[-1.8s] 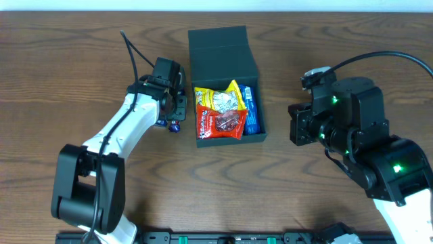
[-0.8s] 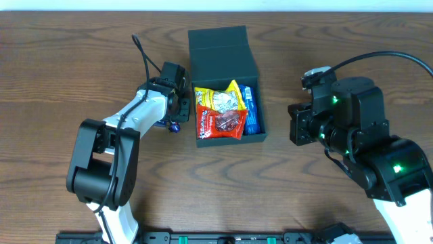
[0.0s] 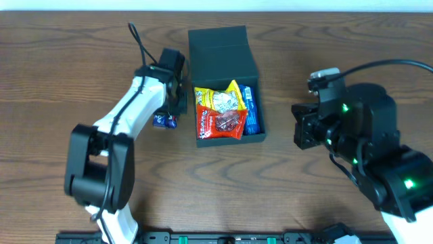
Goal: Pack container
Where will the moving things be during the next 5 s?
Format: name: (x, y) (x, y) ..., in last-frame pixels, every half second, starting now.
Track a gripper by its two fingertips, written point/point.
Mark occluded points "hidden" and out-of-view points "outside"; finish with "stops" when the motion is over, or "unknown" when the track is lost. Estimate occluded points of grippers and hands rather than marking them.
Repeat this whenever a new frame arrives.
dark blue Dairy Milk bar: (175, 102) (212, 93) (240, 105) (256, 111) stops
left gripper: (169, 108)/(181, 109) (204, 103)/(216, 106) (234, 112)/(247, 114) (251, 117)/(265, 118) (248, 113)/(262, 114) (205, 107)/(220, 110) (155, 96)/(171, 97) (153, 104)/(172, 105) (154, 108)/(175, 109) (154, 109)/(175, 111) (155, 111)/(172, 113)
right gripper: (292, 107)/(296, 111) (305, 121)/(309, 120) (310, 132)/(314, 130) (313, 138)/(317, 136) stops

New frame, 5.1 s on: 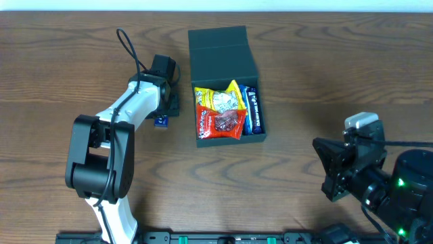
blue Eclipse mint pack: (162, 115) (161, 119) (173, 112) (212, 106) (244, 117) (246, 115) (246, 111) stops
left gripper: (155, 112)/(171, 113) (155, 115)/(170, 115) (166, 110)/(181, 110) (205, 107)/(220, 107) (237, 117)/(254, 117) (223, 113)/(242, 113) (171, 114)/(189, 113) (152, 134)/(171, 131) (159, 105)/(173, 101) (168, 83)/(177, 79) (175, 73)/(182, 69)
right gripper: (313, 142)/(317, 139) (313, 142)/(317, 139) (313, 141)/(317, 139) (313, 141)/(317, 139) (313, 142)/(317, 139) (313, 144)/(317, 140) (309, 146)/(313, 143) (303, 152)/(307, 149) (281, 119)/(283, 115) (274, 97)/(275, 93) (267, 82)/(268, 78)

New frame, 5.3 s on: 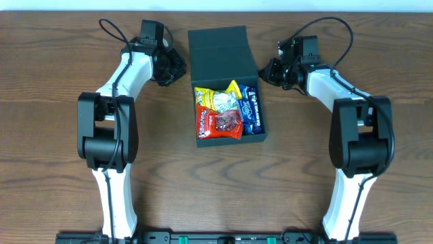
dark green box with hinged lid: (227, 87) (226, 86) (225, 84) (224, 78) (223, 96) (223, 111) (223, 112) (223, 112) (223, 112) (223, 107) (223, 101)
left gripper: (179, 74)/(185, 69) (180, 73)/(186, 69) (181, 72)/(187, 68) (180, 61)/(186, 56) (178, 57)/(182, 52) (172, 72)/(176, 68) (179, 89)/(183, 85) (195, 106)/(199, 102) (208, 119)/(212, 116) stops
right gripper: (259, 75)/(260, 71) (258, 68)/(258, 65) (256, 62)/(256, 58) (256, 57)/(256, 53) (249, 55)/(249, 52) (248, 68)/(248, 65) (252, 99)/(252, 96) (253, 135)/(255, 131) (252, 160)/(254, 157) (239, 145)/(243, 142) (241, 136)/(244, 133)

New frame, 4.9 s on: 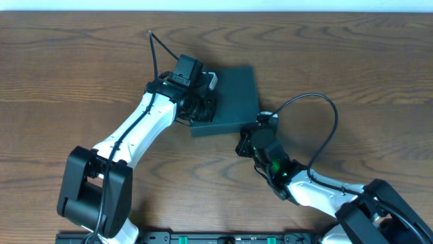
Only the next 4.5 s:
left gripper: (208, 119)/(212, 116) (203, 122)/(207, 118) (174, 154)/(186, 129) (162, 155)/(185, 137) (148, 157)/(181, 147) (120, 168)/(149, 161) (131, 161)/(160, 156) stops
right gripper: (240, 134)/(244, 131) (242, 144)/(245, 140) (264, 147)/(267, 144) (261, 157)/(278, 151) (257, 165)/(287, 158) (257, 165)/(287, 158) (257, 165)/(287, 158) (257, 165)/(287, 158) (260, 169)/(289, 162) (266, 176)/(294, 169)

